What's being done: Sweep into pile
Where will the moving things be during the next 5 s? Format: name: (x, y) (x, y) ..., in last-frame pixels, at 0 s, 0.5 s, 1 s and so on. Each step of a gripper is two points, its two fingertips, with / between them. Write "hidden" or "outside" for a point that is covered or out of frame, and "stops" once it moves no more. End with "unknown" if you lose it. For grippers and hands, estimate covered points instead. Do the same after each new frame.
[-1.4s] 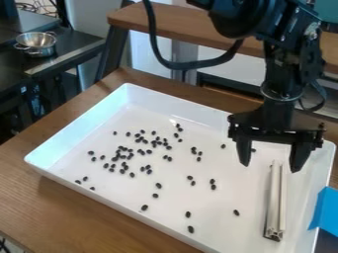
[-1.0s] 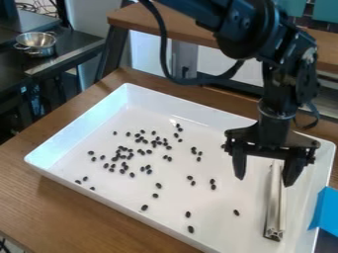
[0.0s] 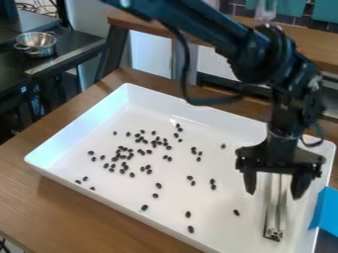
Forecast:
silver aluminum bar: (276, 200) (264, 199) (253, 198) (225, 188) (166, 168) (125, 154) (108, 146) (111, 139) (186, 133) (257, 160) (290, 182)
black beans: (152, 161) (152, 161) (152, 161) (150, 160) (145, 158) (130, 154) (117, 150) (106, 148) stops
black robot gripper: (251, 194)/(296, 199) (246, 197)/(281, 201) (240, 200)/(266, 203) (216, 190)/(237, 193) (161, 165)/(179, 171) (121, 150)/(137, 158) (105, 141)/(121, 148) (107, 133)/(125, 139) (180, 130)/(201, 134) (249, 159)/(271, 163) (279, 180)/(302, 185)

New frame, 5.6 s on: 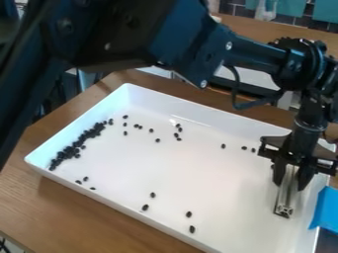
silver aluminum bar: (288, 186) (264, 176) (215, 153) (177, 143) (150, 138) (117, 131) (144, 128) (193, 148) (227, 182) (216, 198) (201, 203)
black beans: (106, 147) (105, 147) (104, 147) (101, 146) (99, 145) (93, 145) stops
black robot gripper: (278, 185)/(300, 191) (255, 175)/(276, 180) (206, 151)/(226, 156) (169, 140)/(187, 144) (144, 133)/(161, 138) (110, 127)/(128, 130) (137, 126)/(156, 128) (184, 147)/(205, 149) (218, 181)/(241, 184) (207, 195)/(229, 200) (192, 199)/(214, 205)

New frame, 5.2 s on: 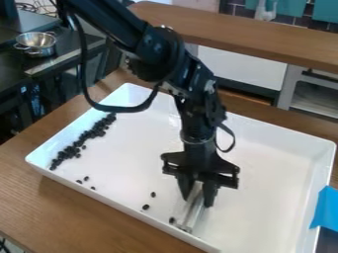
silver aluminum bar: (195, 204) (178, 196) (142, 181) (107, 167) (87, 163) (93, 164) (136, 160) (147, 176) (158, 192) (144, 183) (129, 175)
black beans: (92, 144) (92, 143) (91, 142) (88, 141) (84, 142) (81, 146) (80, 147) (80, 147) (80, 147) (82, 145) (83, 143)
black robot gripper: (186, 200)/(208, 207) (174, 190)/(193, 199) (140, 175)/(157, 184) (108, 162)/(123, 171) (87, 158)/(102, 167) (91, 157)/(109, 165) (131, 155)/(150, 161) (141, 171)/(161, 178) (151, 188)/(171, 194) (138, 178)/(157, 185) (125, 168)/(143, 175)

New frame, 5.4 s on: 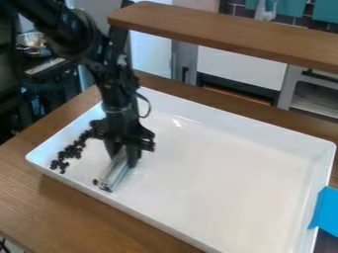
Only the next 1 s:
silver aluminum bar: (118, 167) (92, 161) (98, 158)
black robot gripper: (114, 160)/(132, 167) (90, 154)/(107, 162) (96, 152)/(113, 161)

